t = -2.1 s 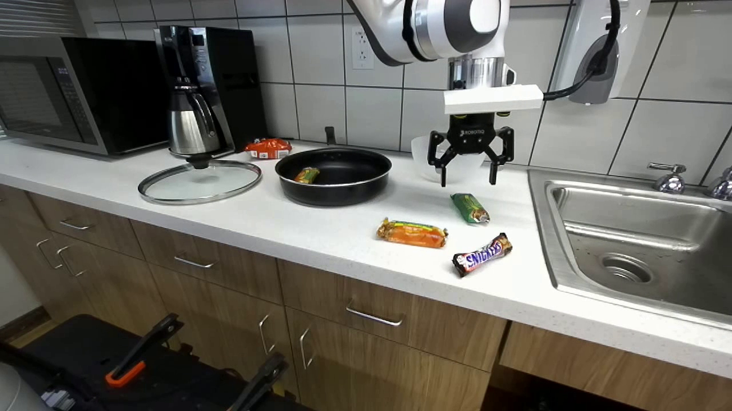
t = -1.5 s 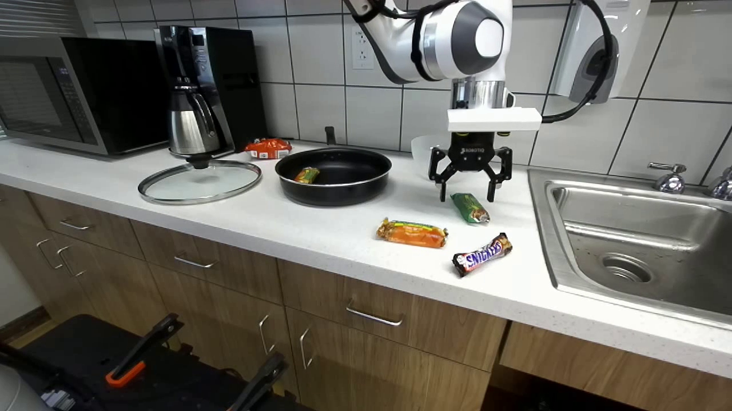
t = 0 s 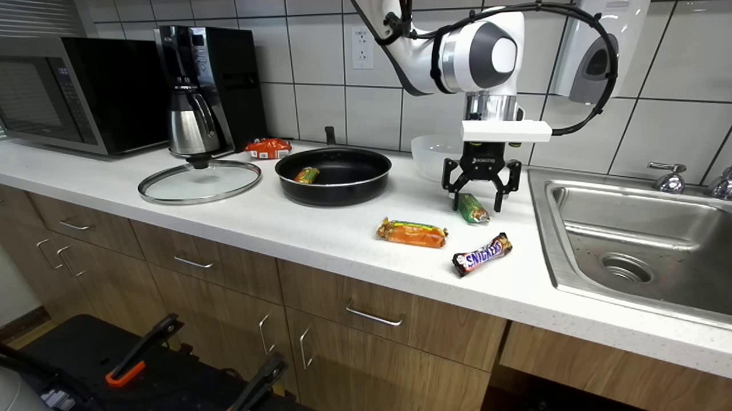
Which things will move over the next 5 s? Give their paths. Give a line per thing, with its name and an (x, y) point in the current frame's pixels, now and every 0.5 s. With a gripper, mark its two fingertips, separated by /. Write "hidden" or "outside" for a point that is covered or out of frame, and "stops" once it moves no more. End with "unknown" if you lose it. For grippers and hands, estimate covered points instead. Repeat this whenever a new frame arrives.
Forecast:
green wrapped snack bar: (471, 208) (470, 202) (469, 195) (457, 175) (435, 161) (408, 152) (381, 148) (364, 152) (361, 160) (362, 168) (362, 173)
gripper: (496, 212)/(456, 210) (485, 215)/(467, 214) (479, 203)/(462, 203) (467, 183)/(451, 183) (445, 169)/(429, 169) (419, 157)/(403, 158) (391, 154)/(376, 155) (370, 157)/(356, 158) (368, 166)/(354, 167) (369, 176)/(355, 177) (374, 177)/(355, 178)

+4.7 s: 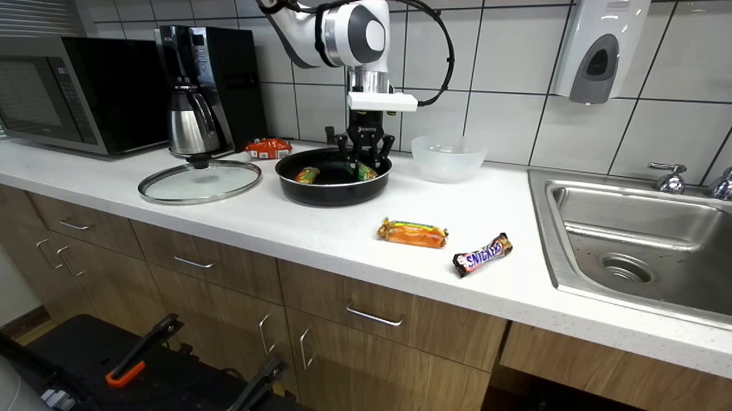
gripper: (371, 178)/(357, 179) (379, 172)/(352, 173) (385, 153)/(351, 156) (389, 137)/(354, 141) (392, 133)/(354, 136) (394, 141)/(353, 143) (396, 155)/(352, 157) (406, 173)/(361, 176) (411, 175)/(366, 179) (409, 176)/(366, 181) (404, 186)/(364, 192)

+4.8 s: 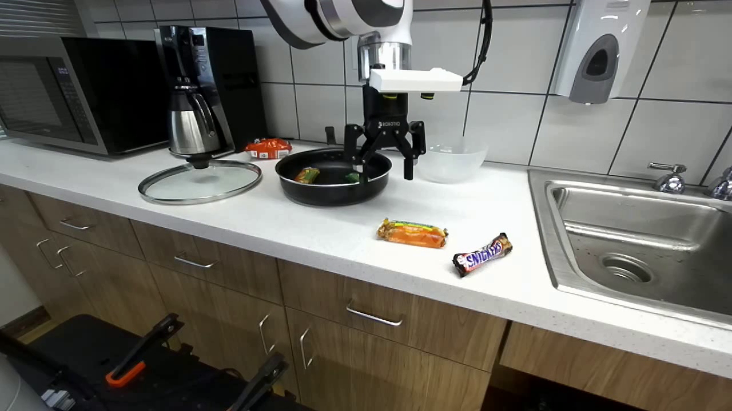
orange wrapped snack bar: (412, 234) (412, 234) (412, 234) (412, 234) (412, 235) (412, 235) (412, 235) (412, 233) (409, 220) (405, 208) (389, 190)
gripper: (406, 180)/(366, 186) (405, 195)/(366, 202) (412, 207)/(374, 217) (418, 219)/(382, 230) (421, 225)/(387, 236) (424, 223)/(391, 235) (425, 226)/(392, 238) (421, 233)/(399, 241) (417, 232)/(403, 238) (410, 208)/(397, 214) (400, 188)/(387, 194)

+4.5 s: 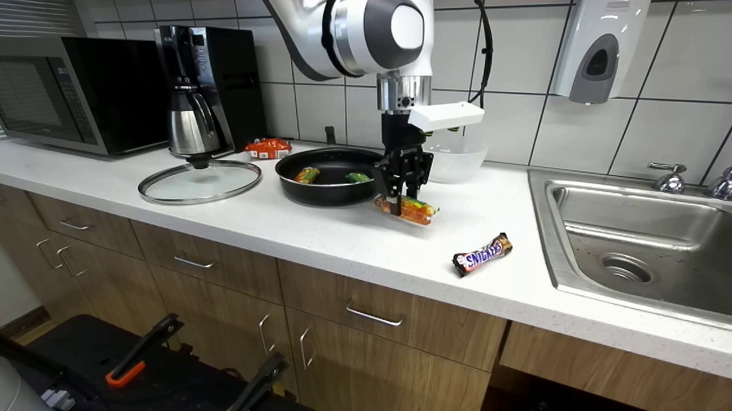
orange wrapped snack bar: (406, 209) (390, 191) (375, 174) (362, 163) (353, 162) (344, 165) (339, 170) (341, 173) (342, 176) stops
gripper: (410, 210)/(397, 215) (401, 189)/(388, 195) (381, 175)/(369, 180) (367, 163)/(354, 168) (358, 164)/(346, 168) (348, 165)/(335, 169) (346, 175)/(332, 178) (348, 181)/(334, 184) (355, 183)/(341, 186) (363, 177)/(339, 183) (362, 162)/(331, 169)

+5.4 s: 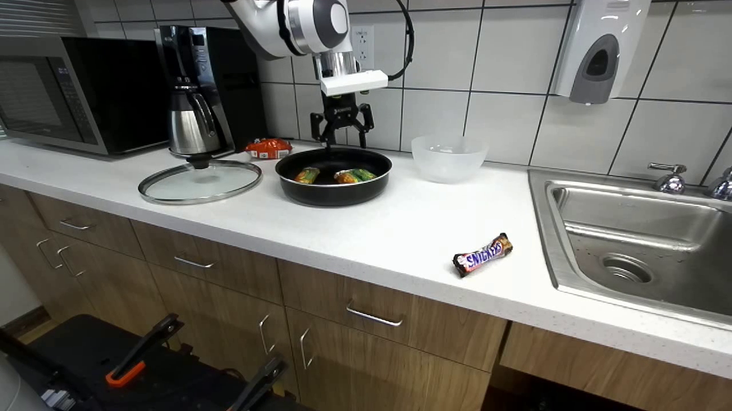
gripper: (362, 148)/(331, 156) (367, 138)/(335, 146) (373, 138)/(337, 145) (390, 144)/(349, 150) (413, 157)/(367, 161) (439, 181)/(387, 180) (466, 209)/(410, 202) (496, 229)/(436, 217) (511, 253)/(454, 232) (514, 260)/(461, 236) (513, 263)/(463, 240)

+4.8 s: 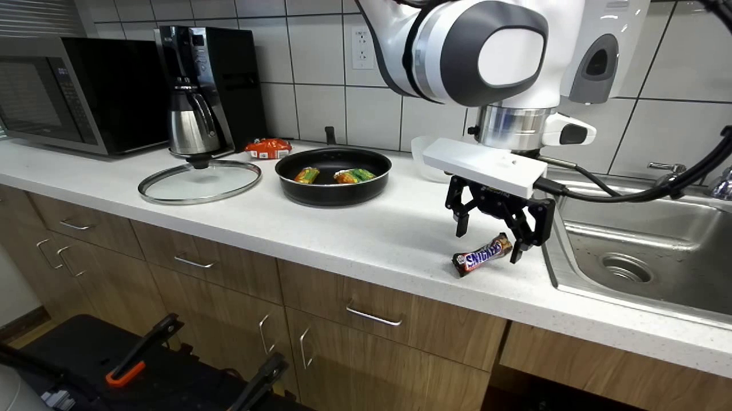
Snickers bar: (482, 255) (482, 255) (474, 247) (467, 238) (445, 209) (422, 182) (398, 165) (374, 159) (351, 153) (333, 156) (329, 164)
gripper: (514, 261)/(463, 238) (514, 266)/(466, 243) (500, 259)/(480, 250) (484, 247)/(474, 243) (456, 211)/(448, 209) (431, 184)/(423, 183) (407, 166)/(399, 166) (381, 153)/(373, 154) (354, 152)/(347, 153) (335, 159)/(328, 160) (328, 171)/(321, 172)

